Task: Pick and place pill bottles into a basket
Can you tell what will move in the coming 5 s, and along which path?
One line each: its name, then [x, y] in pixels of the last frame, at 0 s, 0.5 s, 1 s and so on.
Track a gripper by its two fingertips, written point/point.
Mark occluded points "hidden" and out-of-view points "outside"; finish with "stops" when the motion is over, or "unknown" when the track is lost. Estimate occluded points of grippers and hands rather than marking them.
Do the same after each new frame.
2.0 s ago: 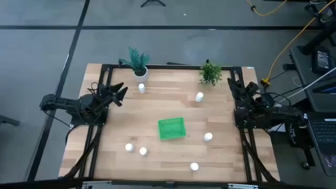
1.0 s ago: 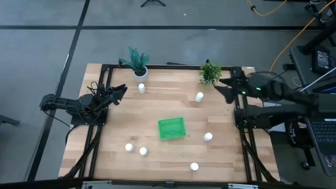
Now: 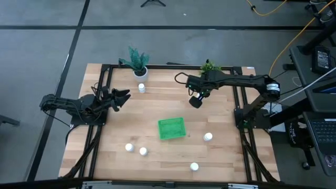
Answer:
white pill bottle: [199, 97] [199, 97] [199, 97] hidden [181, 102] [178, 115] hidden hidden hidden hidden hidden
robot's right gripper: [196, 102]/[204, 92] [198, 99]/[205, 91] [195, 100]/[202, 93] [196, 99]/[199, 96] [186, 100]/[188, 96] [180, 117]/[182, 112] [178, 129]/[180, 124] [176, 126]/[178, 121] [177, 123]/[179, 118] [179, 123]/[181, 118] [179, 124]/[182, 117]

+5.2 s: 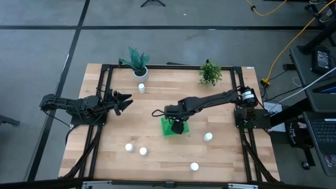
robot's right gripper: [177, 124]/[180, 116] [186, 127]/[190, 117] [207, 138]/[213, 129] [205, 137]/[214, 129] [204, 142]/[213, 134] [205, 140]/[211, 135] [203, 140]/[206, 137] [187, 126]/[190, 121] [171, 124]/[173, 119] [172, 126]/[173, 121] [172, 123]/[173, 118]

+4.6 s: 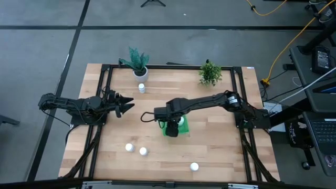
green plastic basket: [175, 125] [174, 123] [174, 122] [174, 121] [174, 120] [174, 119] [174, 117] stops
robot's left gripper: [134, 99]/[135, 104] [134, 100]/[135, 105] [134, 100]/[135, 105] [134, 101]/[135, 106] [134, 101]/[135, 106] [134, 102]/[135, 107] [134, 102]/[135, 107] [134, 102]/[135, 107] [129, 89]/[130, 98] [137, 85]/[140, 95] [137, 81]/[144, 91]
robot's right gripper: [172, 125]/[173, 120] [172, 122]/[173, 117] [172, 120]/[173, 115] [173, 120]/[174, 115] [175, 120]/[176, 115] [175, 119]/[176, 114] [174, 118]/[176, 109] [171, 110]/[174, 100] [180, 84]/[188, 74] [187, 95]/[194, 86] [193, 91]/[200, 80]

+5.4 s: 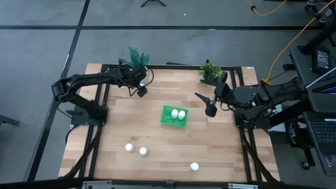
white pill bottle: [181, 115] [181, 115] [181, 115] [181, 115] [181, 115] [181, 115] [181, 115] [180, 115] [178, 113] [175, 107] [173, 101]
white pill bottle: [174, 114] [174, 114] [174, 114] [174, 114] [174, 114] [174, 114] [174, 114] [173, 114] [172, 112] [171, 110] [171, 108]
white pill bottle: [142, 88] [142, 88] [147, 93] [152, 98] [157, 103] [164, 112] [165, 114] [165, 113] [164, 109] stops
green plastic basket: [174, 116] [174, 116] [174, 116] [174, 116] [174, 116] [174, 116] [174, 116] [173, 116] [171, 114] [170, 110] [169, 106]
robot's left gripper: [136, 81]/[144, 89] [138, 83]/[145, 91] [140, 84]/[144, 90] [145, 91]/[148, 94] [156, 101]/[158, 105] [164, 108]/[165, 112] [165, 111]/[165, 116] [165, 108]/[165, 113] [163, 105]/[164, 110] [162, 107]/[163, 111] [163, 101]/[164, 110]

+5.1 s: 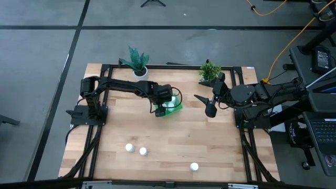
robot's left gripper: [163, 100]/[165, 109] [165, 97]/[166, 106] [164, 68]/[167, 79] [133, 40]/[142, 51] [132, 44]/[139, 56] [134, 45]/[140, 58] [135, 46]/[140, 58] [135, 46]/[141, 58] [135, 46]/[141, 58] [135, 46]/[141, 58] [125, 39]/[133, 51]
robot's right gripper: [194, 96]/[199, 84] [194, 96]/[199, 85] [200, 128]/[201, 117] [205, 160]/[207, 148] [188, 172]/[194, 162] [190, 170]/[199, 163] [191, 169]/[200, 162] [191, 171]/[199, 164] [193, 170]/[197, 166] [191, 164]/[195, 160] [189, 132]/[191, 128]

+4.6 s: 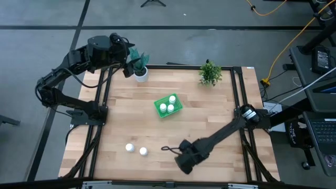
white pill bottle: hidden hidden [179, 100] [179, 99] [178, 102] [177, 104] stops
robot's left gripper: [134, 45]/[140, 57] [123, 39]/[132, 50] [120, 42]/[129, 52] [117, 40]/[128, 49] stops
robot's right gripper: [191, 160]/[194, 156] [186, 126]/[188, 121] [182, 103]/[184, 98] [182, 101]/[183, 96] [180, 104]/[181, 99] [181, 107]/[182, 103] [182, 109]/[182, 104] [182, 107]/[183, 102] [183, 108]/[184, 103] stops

